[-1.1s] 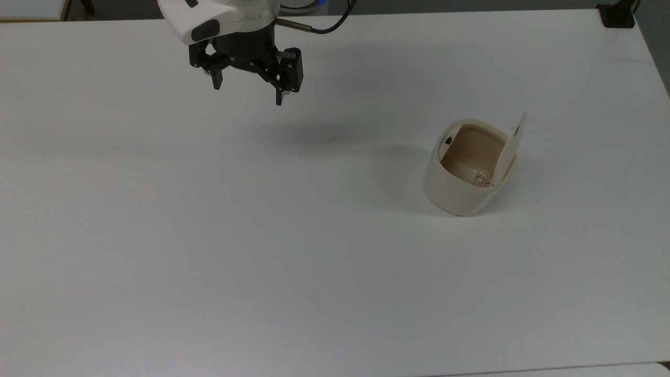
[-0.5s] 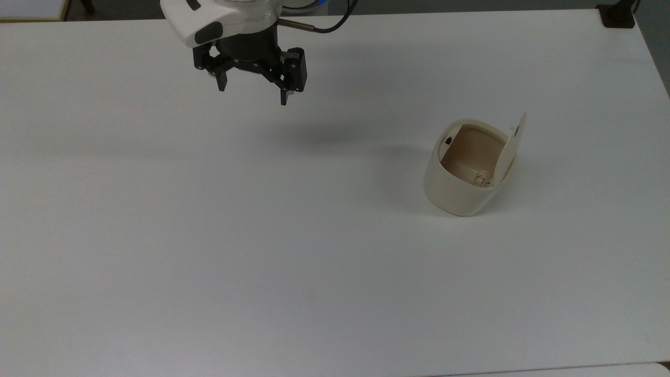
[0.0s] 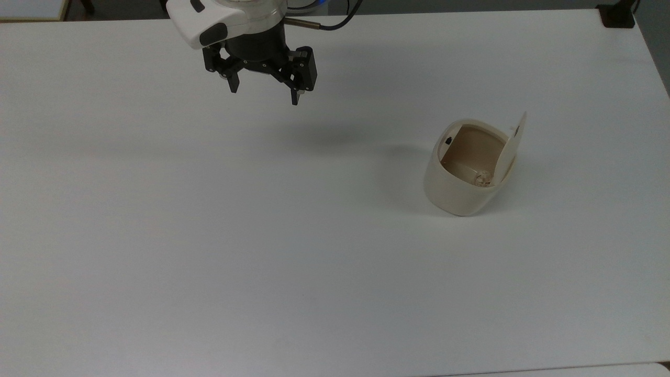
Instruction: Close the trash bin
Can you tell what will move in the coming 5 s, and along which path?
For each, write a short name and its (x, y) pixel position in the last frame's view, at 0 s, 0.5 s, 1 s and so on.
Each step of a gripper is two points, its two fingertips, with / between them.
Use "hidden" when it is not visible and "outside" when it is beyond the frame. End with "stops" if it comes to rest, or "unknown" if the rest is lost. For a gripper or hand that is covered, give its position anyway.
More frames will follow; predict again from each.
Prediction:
beige trash bin lid: (509, 150) (509, 150) (509, 150) (509, 150) (509, 150) (509, 150) (509, 150) (504, 150) (490, 150) (481, 152) (476, 153)
gripper: (237, 88)/(292, 99) (239, 91)/(291, 100) (264, 101)/(274, 100) (324, 92)/(331, 87) (446, 92)/(446, 92) (512, 123)/(512, 123) (529, 136)/(529, 136) (519, 141)/(519, 141) (488, 135)/(488, 135) (467, 141)/(467, 141) (462, 144)/(462, 143)

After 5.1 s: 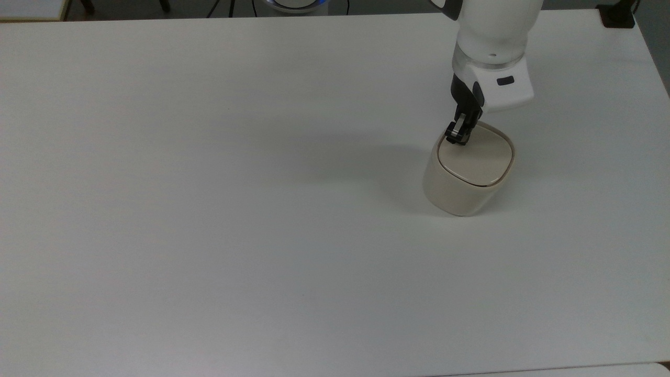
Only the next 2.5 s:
gripper: (462, 144)/(463, 143) (462, 142)/(479, 123) (450, 144)/(476, 113) (406, 93)/(445, 65) (263, 40)/(321, 29) (223, 23)/(283, 29)

